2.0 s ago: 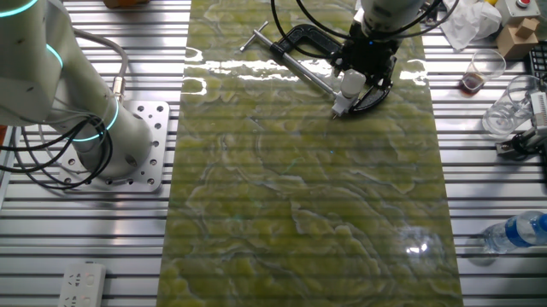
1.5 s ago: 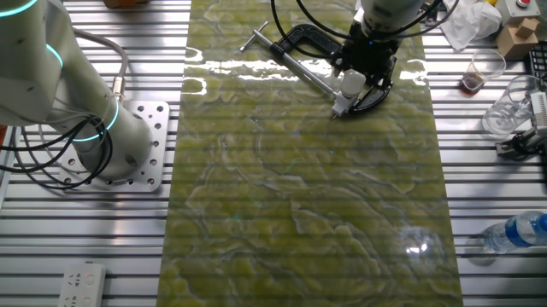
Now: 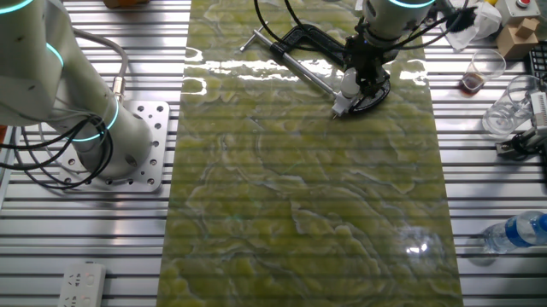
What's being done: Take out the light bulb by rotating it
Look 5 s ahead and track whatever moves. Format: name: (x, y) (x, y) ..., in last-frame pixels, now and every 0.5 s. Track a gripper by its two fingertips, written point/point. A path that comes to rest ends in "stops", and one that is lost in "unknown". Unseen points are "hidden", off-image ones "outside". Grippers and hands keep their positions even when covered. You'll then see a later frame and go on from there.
gripper: (348, 75)/(360, 96) (351, 75)/(358, 97) (351, 77)/(359, 99) (351, 77)/(358, 99) (351, 78)/(358, 98) (351, 80)/(358, 96) (348, 80)/(361, 95) (345, 82)/(362, 92) stops

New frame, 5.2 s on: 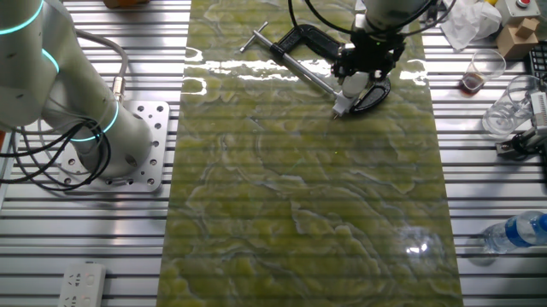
gripper: (344, 84)/(363, 87) (340, 78)/(369, 90) (343, 72)/(367, 95) (350, 74)/(360, 96) (352, 75)/(358, 98) (352, 77)/(359, 99) (352, 79)/(358, 98) (351, 79)/(358, 96) (348, 80)/(360, 94) (345, 81)/(362, 92) (345, 83)/(363, 89)

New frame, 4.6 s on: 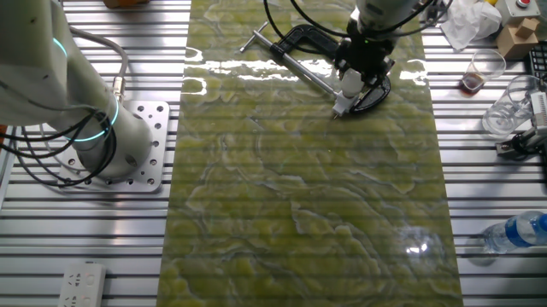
white light bulb: (352, 83) (354, 83) (355, 82) (355, 78) (358, 72) (361, 64) (358, 65) (355, 67) (357, 68) (359, 69) (362, 70)
gripper: (345, 82)/(362, 91) (344, 83)/(363, 89) (345, 81)/(365, 86) (346, 78)/(366, 84) (349, 71)/(367, 82) (355, 59)/(369, 73) (355, 58)/(365, 74) (353, 64)/(363, 79) (355, 65)/(365, 80) (358, 66)/(369, 80) (359, 67)/(370, 81)

